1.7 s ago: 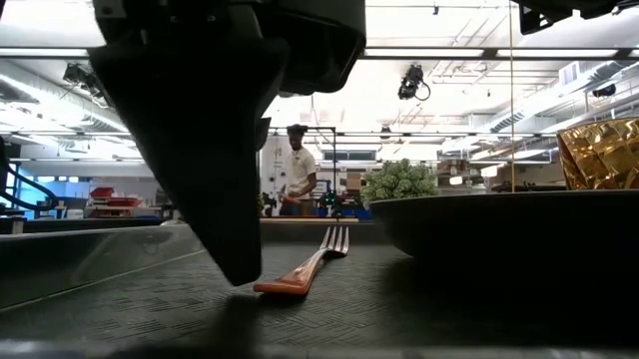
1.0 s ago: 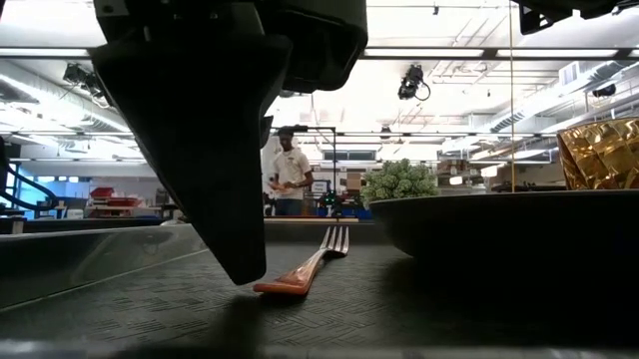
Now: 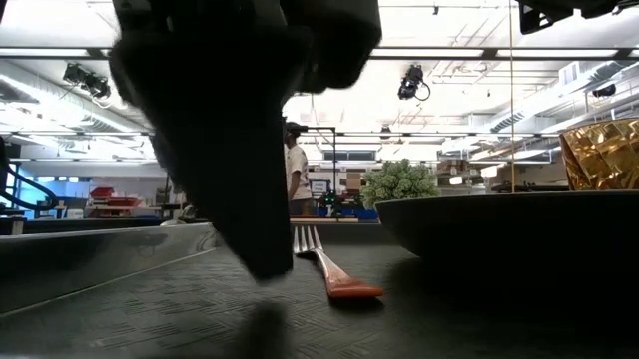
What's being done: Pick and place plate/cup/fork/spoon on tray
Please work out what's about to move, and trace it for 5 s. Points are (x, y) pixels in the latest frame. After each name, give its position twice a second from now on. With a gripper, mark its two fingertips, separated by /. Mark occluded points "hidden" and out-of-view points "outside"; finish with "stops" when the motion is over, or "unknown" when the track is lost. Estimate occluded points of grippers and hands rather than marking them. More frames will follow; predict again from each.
robot's left gripper: (275, 277)/(279, 272) (238, 149)/(246, 146) (159, 183)/(160, 183) (152, 177)/(154, 176) (182, 201)/(205, 196) (225, 192)/(249, 184) (196, 208)/(219, 203) (170, 225)/(194, 228) (158, 237)/(189, 242) (164, 241)/(177, 244) (168, 239)/(177, 243)

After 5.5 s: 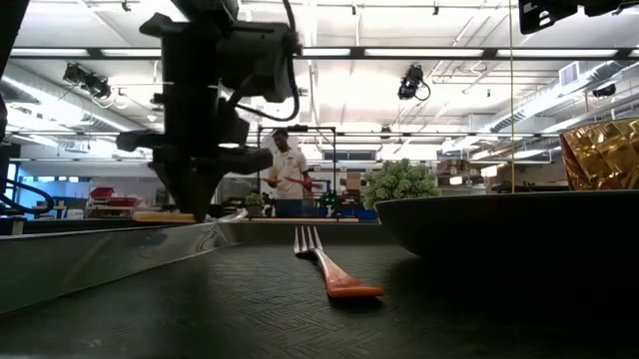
spoon with wooden handle: (188, 216) (228, 182) (234, 150) (246, 214) (245, 264) (205, 259) stops
robot's left gripper: (190, 221)/(199, 223) (233, 188)/(244, 188) (254, 166)/(268, 159) (348, 123)/(362, 111) (309, 176)/(312, 174) (332, 142)/(363, 122) (329, 124)/(365, 102) (273, 186)/(346, 154) (286, 225)/(351, 212) (305, 234)/(348, 229) (319, 233)/(332, 231)

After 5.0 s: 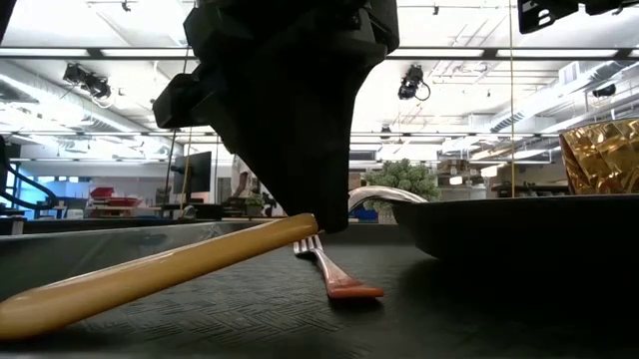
spoon with wooden handle: (203, 258) (159, 144) (150, 151) (140, 241) (178, 255) (199, 267) (219, 278) (222, 280) (212, 277) (202, 273) (196, 268)
robot's left gripper: (319, 233)/(332, 231) (251, 151)/(264, 149) (217, 168)/(231, 167) (216, 228)/(231, 231) (234, 234)/(252, 235) (246, 239)/(267, 240) (240, 250)/(285, 252) (259, 249)/(298, 252) (251, 248)/(285, 252) (267, 249)/(272, 249) (250, 241)/(253, 242)

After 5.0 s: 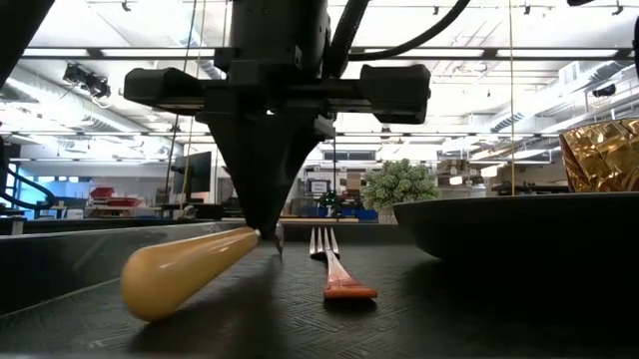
spoon with wooden handle: (196, 268) (136, 233) (126, 263) (167, 271) (178, 273) (178, 273) (172, 271) (172, 271) (158, 269) stops
robot's left gripper: (250, 241)/(253, 242) (216, 210)/(219, 210) (221, 239)/(223, 240) (242, 248)/(257, 251) (244, 226)/(279, 232) (211, 221)/(235, 226) (206, 252)/(220, 260) (254, 220)/(279, 220) (231, 246)/(270, 256) (235, 238)/(271, 246) (205, 233)/(235, 244)

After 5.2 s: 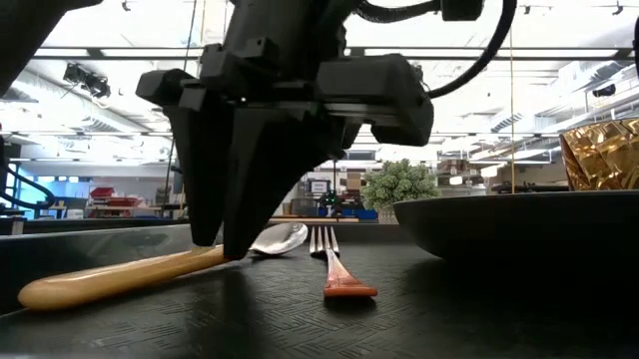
fork with orange handle: (337, 269) (345, 270) (352, 271) (358, 269) stops
spoon with wooden handle: (160, 269) (178, 273) (193, 276) (226, 271) (256, 268) (276, 269) (298, 271) stops
robot's left gripper: (197, 243)/(226, 256) (205, 266)/(237, 278) (229, 272)/(260, 281) (243, 262)/(273, 269) (260, 253)/(291, 258) (283, 257)/(315, 261) (289, 258)/(325, 262) (284, 227)/(329, 230) (296, 177)/(328, 177) (350, 163)/(372, 165) (352, 186)/(372, 191)

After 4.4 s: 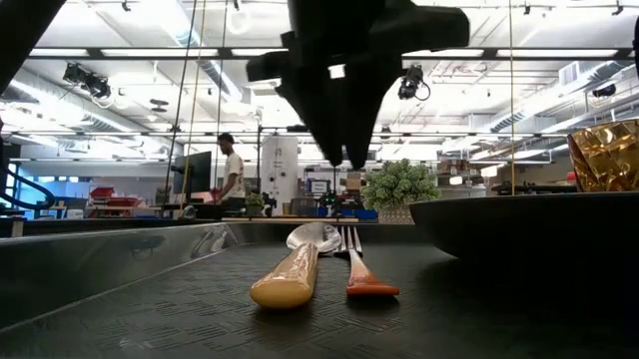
spoon with wooden handle: (298, 270) (298, 270) (298, 270) (314, 267) (340, 261) (341, 261) (342, 261) (339, 262) (320, 267) (301, 272) (301, 272)
robot's left gripper: (336, 166)/(357, 169) (365, 170)/(385, 174) (336, 193)/(353, 200) (323, 209)/(339, 218) (309, 224)/(324, 234) (340, 193)/(358, 200) (333, 231)/(353, 237) (336, 250)/(355, 260) (329, 249)/(347, 259) (336, 229)/(355, 236) (314, 175)/(319, 178)

